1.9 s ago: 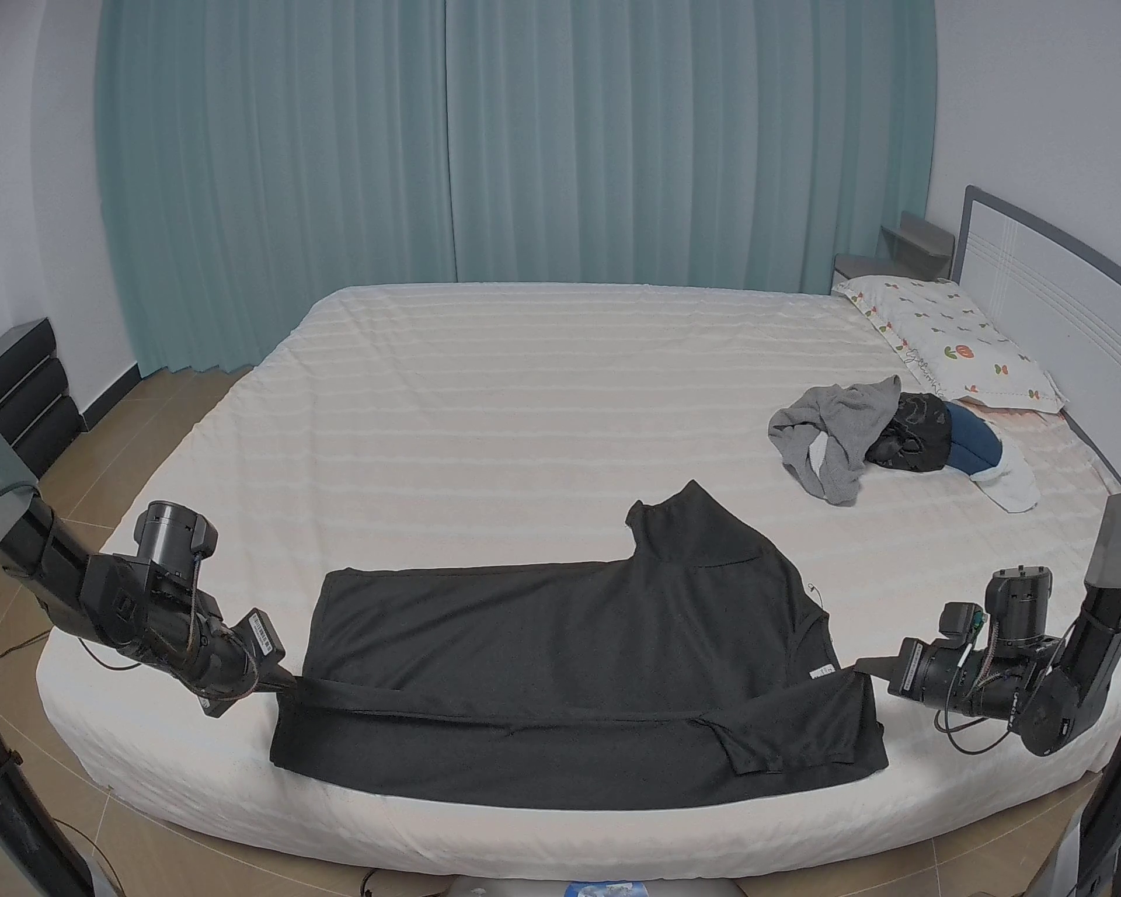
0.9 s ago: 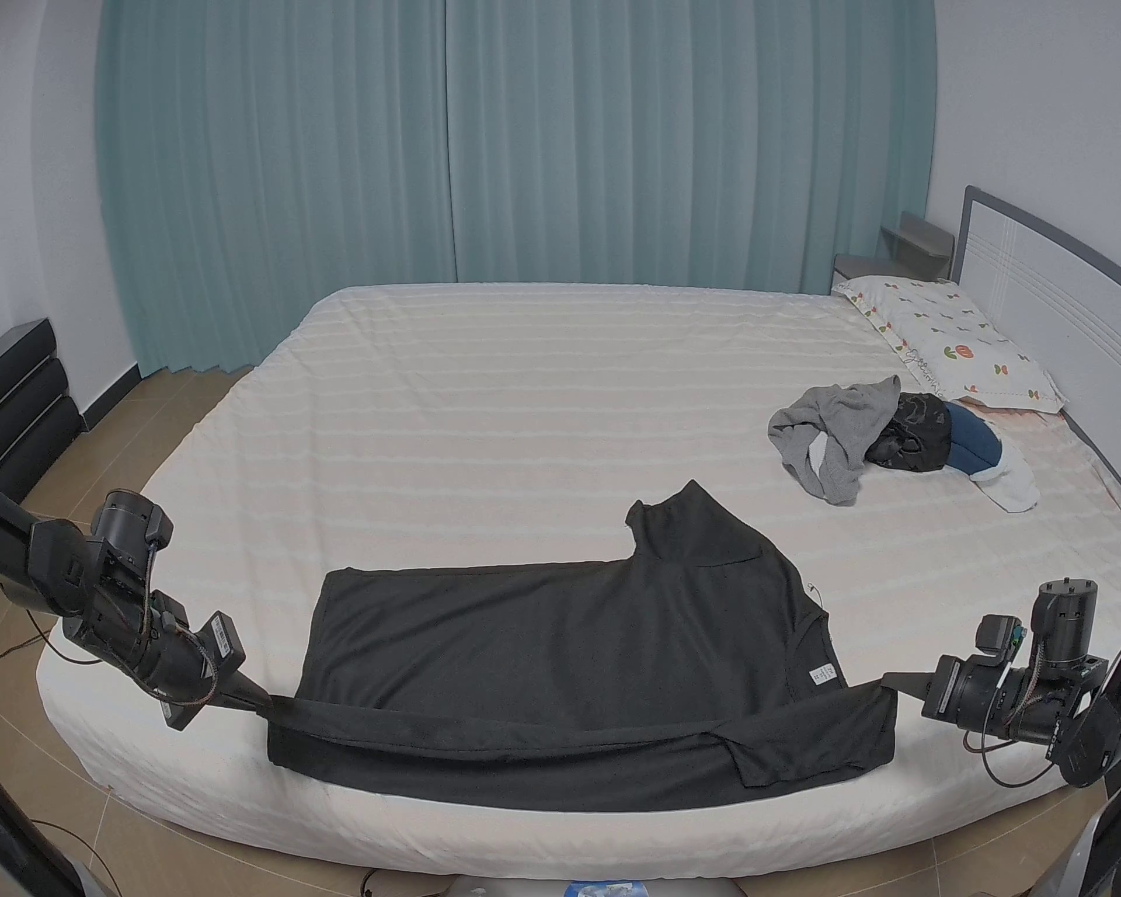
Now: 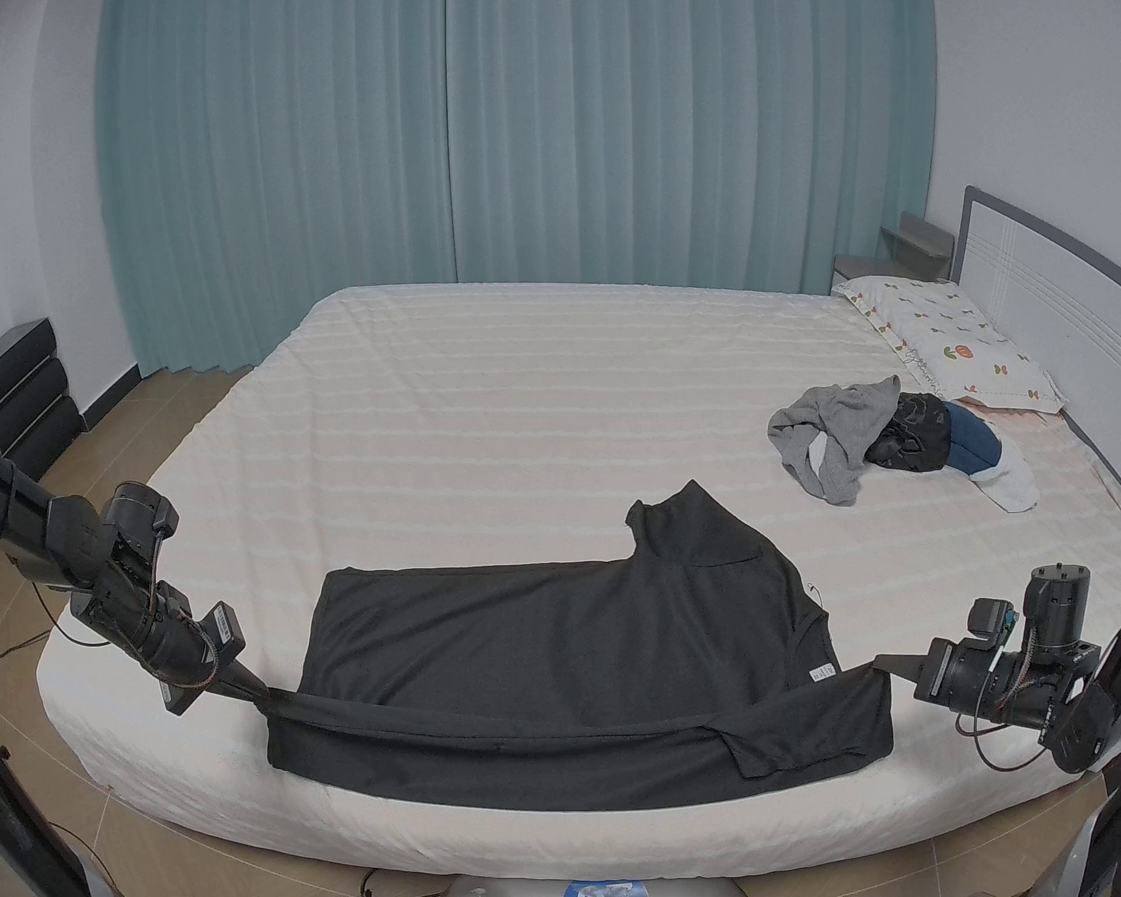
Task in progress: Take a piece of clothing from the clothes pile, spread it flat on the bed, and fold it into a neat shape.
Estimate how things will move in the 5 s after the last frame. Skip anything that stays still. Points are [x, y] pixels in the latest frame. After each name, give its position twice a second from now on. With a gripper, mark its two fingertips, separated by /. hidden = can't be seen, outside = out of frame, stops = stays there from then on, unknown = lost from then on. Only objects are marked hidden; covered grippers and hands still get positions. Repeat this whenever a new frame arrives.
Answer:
black T-shirt: [592, 667] [591, 667] [591, 667] [590, 670] [590, 683] [585, 697] stops
robot's left gripper: [263, 698]/[266, 695] [280, 687]/[283, 684] [274, 702]/[318, 661] [259, 702]/[310, 641] [258, 694]/[304, 629] [257, 692]/[304, 626] [277, 608]/[320, 548] [310, 583]/[356, 543] [314, 593]/[360, 556] [314, 599]/[354, 568] [317, 581]/[320, 578]
robot's right gripper: [880, 652]/[882, 653] [847, 645]/[849, 646] [822, 651]/[849, 663] [816, 624]/[856, 657] [815, 619]/[850, 659] [815, 625]/[850, 664] [814, 628]/[849, 666] [811, 632]/[847, 669] [809, 636]/[844, 673] [808, 639]/[844, 675] [811, 629]/[844, 667]

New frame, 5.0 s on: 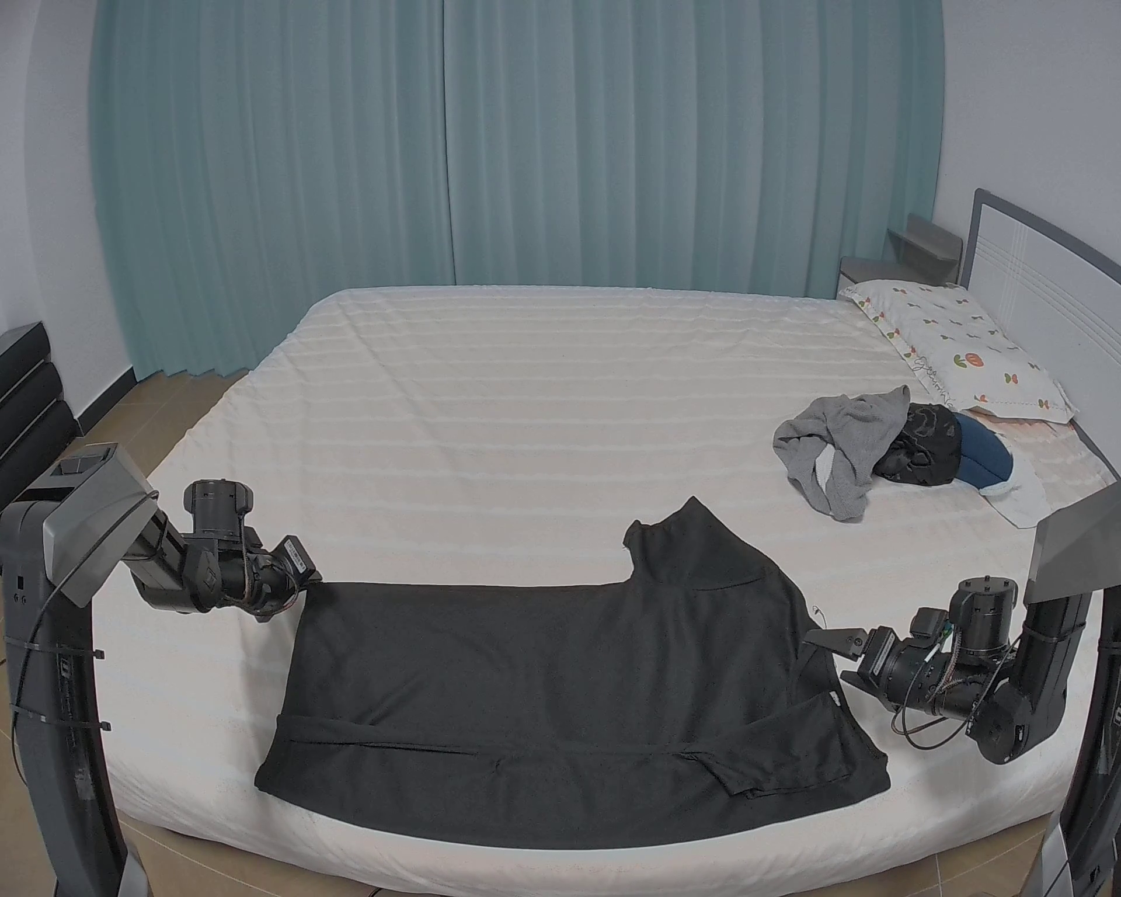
robot's left gripper: [317, 581]/[320, 578] [314, 572]/[317, 569] [316, 575]/[319, 571] [317, 577]/[319, 573] [316, 575]/[319, 572] [310, 562]/[313, 558] [303, 553]/[306, 550] [301, 560]/[304, 556] [289, 578]/[292, 575] [287, 547]/[290, 544] [292, 543]/[295, 540]
robot's right gripper: [811, 629]/[844, 667] [786, 578]/[823, 615] [754, 526]/[799, 559] [738, 524]/[782, 554] [760, 545]/[767, 550] [776, 526]/[778, 528] [789, 507]/[791, 509] [790, 515]/[792, 518] [803, 536]/[805, 539] [812, 500]/[813, 502] [805, 506]/[807, 509]

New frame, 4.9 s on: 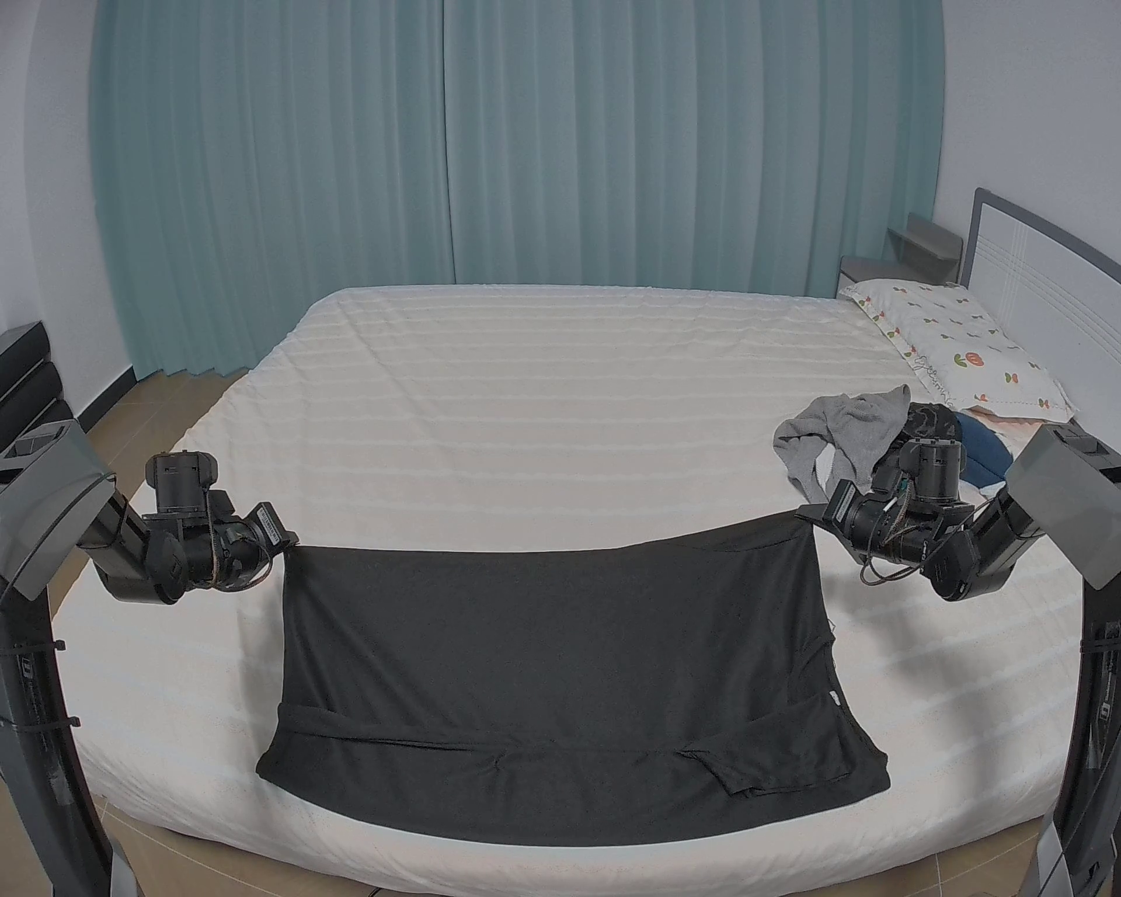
black T-shirt: [576, 678] [576, 683] [582, 714] [585, 734] stops
robot's left gripper: [291, 542]/[295, 540] [288, 552]/[291, 549] [281, 607]/[285, 605] [283, 669]/[286, 668] [286, 691]/[291, 691] [253, 690]/[311, 673] [269, 651]/[318, 612] [290, 664]/[338, 631] [295, 633]/[297, 630] stops
robot's right gripper: [805, 504]/[807, 506] [817, 519]/[818, 521] [830, 591]/[832, 593] [833, 664]/[836, 665] [829, 687]/[832, 688] [817, 639]/[859, 663] [818, 601]/[852, 643] [821, 597]/[849, 647] [817, 599]/[847, 648] [812, 594]/[843, 641] [807, 603]/[835, 639]

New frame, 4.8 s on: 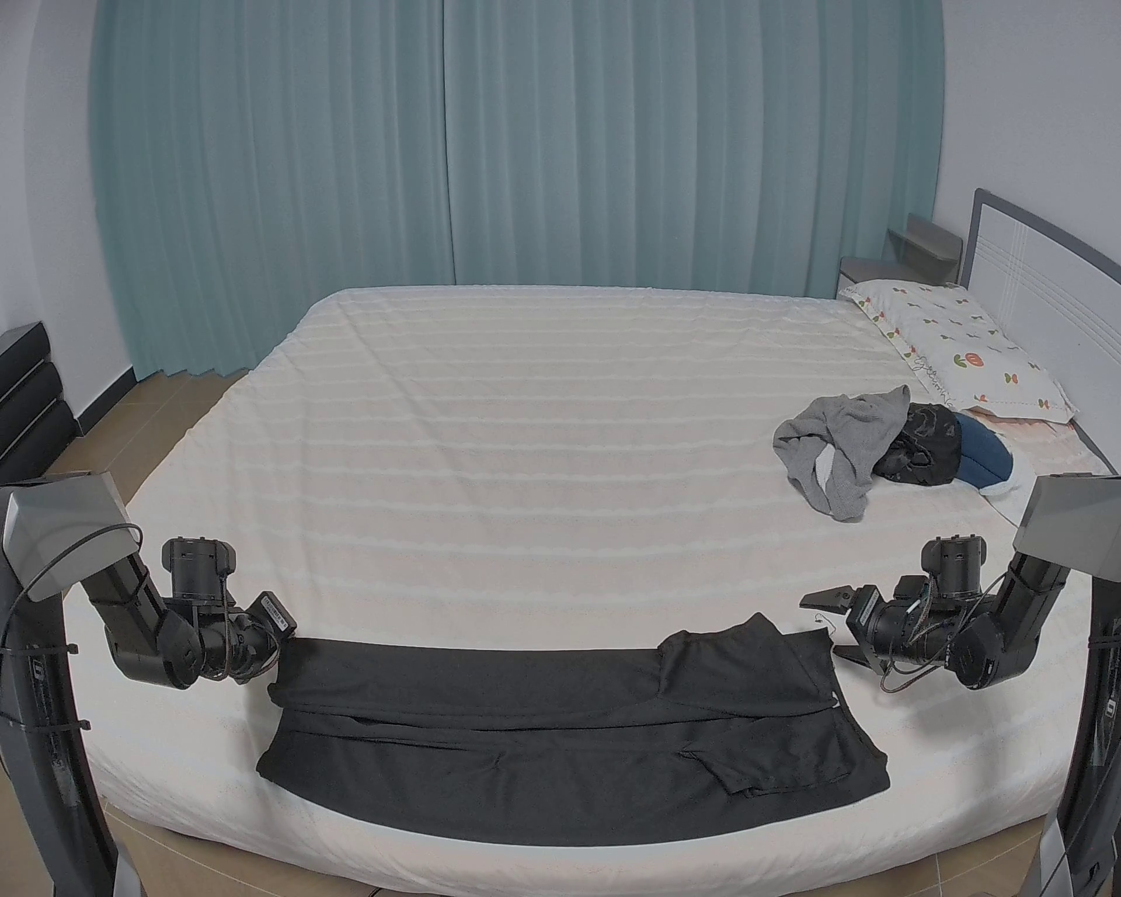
black T-shirt: [580, 734] [580, 734] [582, 734] [582, 734] [582, 732] [582, 715] [582, 697] [582, 680] stops
robot's left gripper: [289, 635]/[291, 632] [290, 636]/[292, 634] [290, 637]/[293, 634] [275, 655]/[309, 618] [258, 649]/[302, 599] [261, 672]/[305, 622] [271, 693]/[318, 645] [271, 720]/[315, 676] [276, 719]/[279, 717] [266, 727]/[272, 723] [222, 691]/[269, 643]
robot's right gripper: [806, 595]/[838, 641] [818, 623]/[820, 627] [827, 617]/[830, 620] [820, 603]/[840, 632] [829, 587]/[855, 639] [825, 601]/[850, 652] stops

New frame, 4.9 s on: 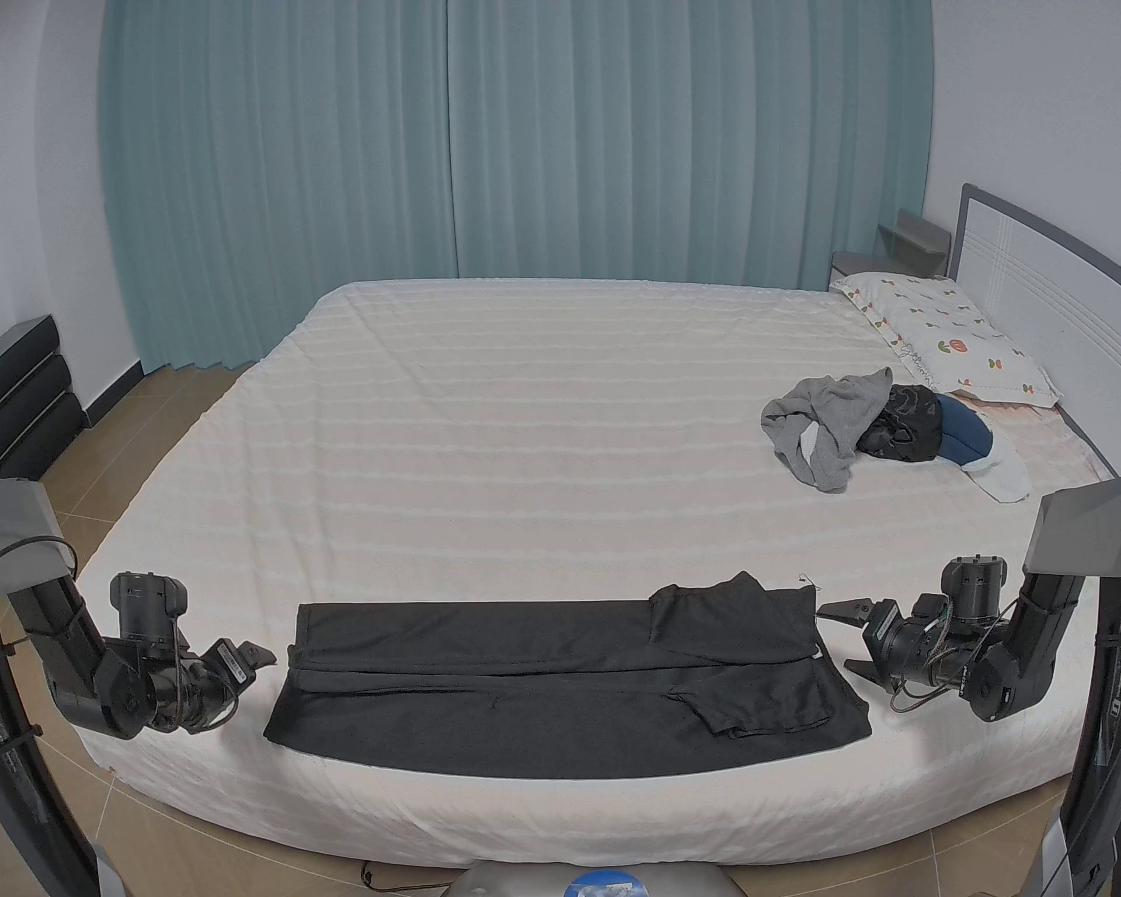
robot's left gripper: [225, 707]/[274, 662] [265, 657]/[312, 601] [348, 686]/[400, 630] [347, 694]/[399, 640] [307, 676]/[351, 619] [266, 656]/[301, 596] [269, 631]/[315, 584] [288, 629]/[328, 575] [289, 643]/[329, 589] stops
robot's right gripper: [824, 604]/[849, 655] [823, 605]/[849, 655] [822, 607]/[848, 656] [820, 607]/[847, 657] [820, 608]/[847, 658] [821, 609]/[847, 658] [821, 608]/[847, 658] [788, 610]/[822, 659] [746, 654]/[782, 713] [738, 671]/[775, 729] [739, 640]/[771, 699]

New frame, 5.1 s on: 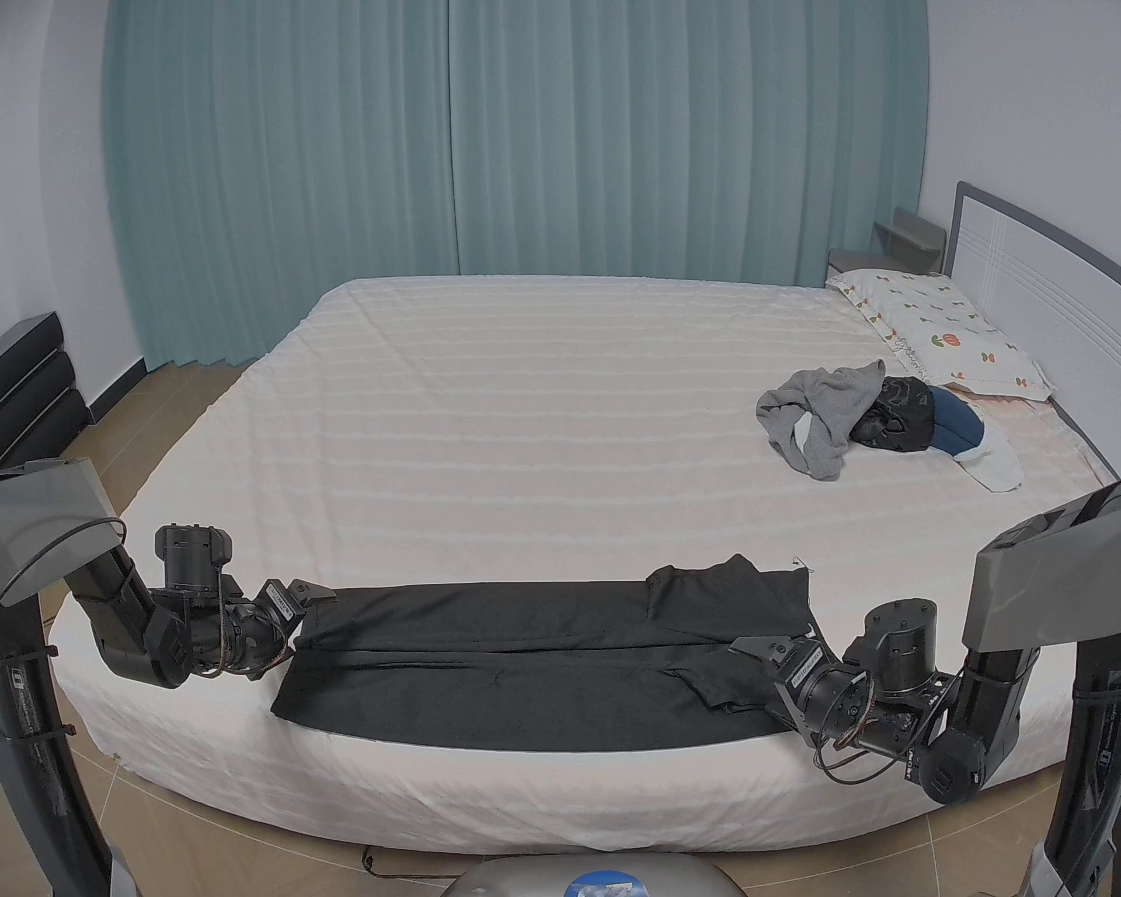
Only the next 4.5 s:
robot's right gripper: [739, 637]/[770, 697] [738, 651]/[771, 708] [733, 647]/[766, 703] [751, 670]/[755, 678] [754, 678]/[756, 681] [762, 704]/[765, 706] [756, 672]/[794, 713] [795, 601]/[833, 650] [779, 593]/[815, 638] [796, 622]/[801, 628]

